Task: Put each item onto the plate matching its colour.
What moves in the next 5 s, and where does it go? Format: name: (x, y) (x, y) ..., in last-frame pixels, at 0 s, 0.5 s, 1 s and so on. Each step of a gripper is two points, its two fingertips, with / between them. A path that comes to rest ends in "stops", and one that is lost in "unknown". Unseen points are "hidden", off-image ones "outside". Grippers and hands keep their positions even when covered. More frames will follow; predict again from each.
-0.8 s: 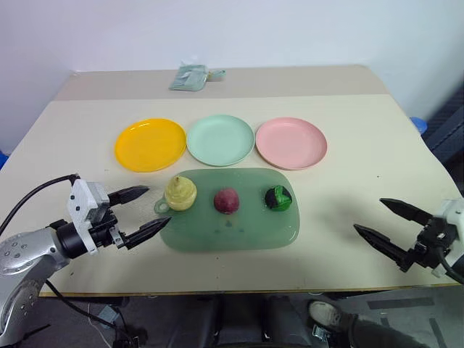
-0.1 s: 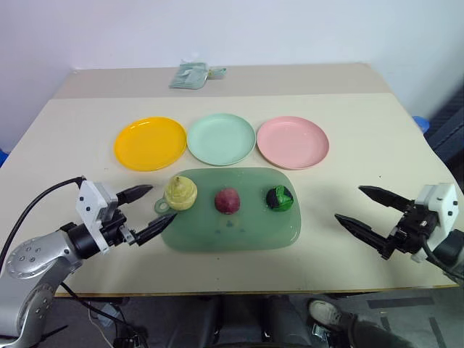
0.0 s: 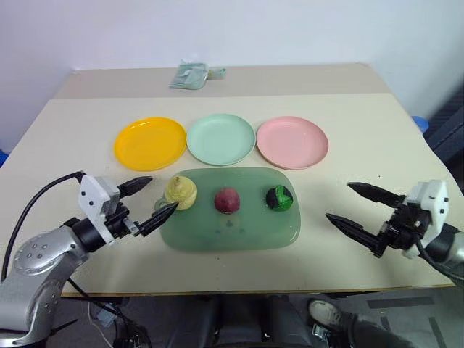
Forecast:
yellow pear: (181, 193) (180, 191) (168, 171) (157, 148) (150, 134) (147, 135) (148, 135) (148, 135) (146, 136) (141, 137) (139, 138)
dark red round fruit: (227, 201) (227, 201) (228, 199) (230, 199) (230, 199) (226, 199) (226, 199) (224, 199) (249, 150) (279, 113) (285, 129)
left gripper: (154, 178)/(179, 202) (174, 172)/(203, 187) (162, 158)/(186, 167) (150, 141)/(172, 143) (139, 130)/(163, 128) (143, 160)/(167, 171) (156, 198)/(170, 229) (157, 205)/(169, 241) (160, 187)/(178, 218) (168, 169)/(193, 193) (177, 170)/(201, 194)
right gripper: (347, 184)/(325, 214) (298, 180)/(289, 217) (294, 174)/(284, 211) (290, 165)/(278, 200) (285, 156)/(270, 189) (264, 159)/(249, 190) (240, 171)/(224, 201) (228, 183)/(216, 205) (252, 140)/(241, 152) (281, 103)/(267, 110) (286, 121)/(268, 131)

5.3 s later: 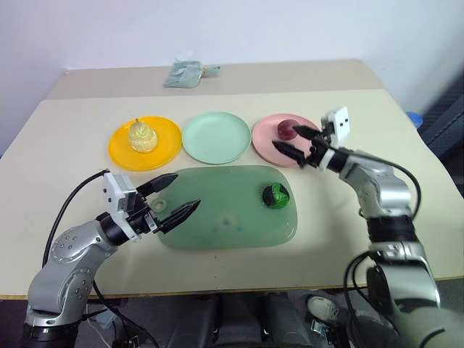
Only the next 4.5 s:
green and black mangosteen: (276, 196) (276, 196) (272, 192) (266, 185) (271, 187) (275, 187) (273, 185) (247, 151) (229, 139) (230, 149)
left gripper: (178, 175)/(201, 200) (177, 195)/(190, 229) (181, 196)/(195, 232) (174, 197)/(192, 231) (174, 199)/(195, 231) (178, 191)/(199, 223) (180, 193)/(200, 225) (162, 189)/(189, 214) (133, 174)/(168, 188) (134, 167)/(170, 182)
right gripper: (291, 127)/(272, 141) (278, 177)/(263, 200) (269, 180)/(255, 203) (254, 159)/(243, 176) (254, 153)/(242, 171) (264, 169)/(251, 192) (263, 169)/(249, 187) (242, 141)/(227, 152) (227, 123)/(212, 133) (241, 119)/(220, 137)

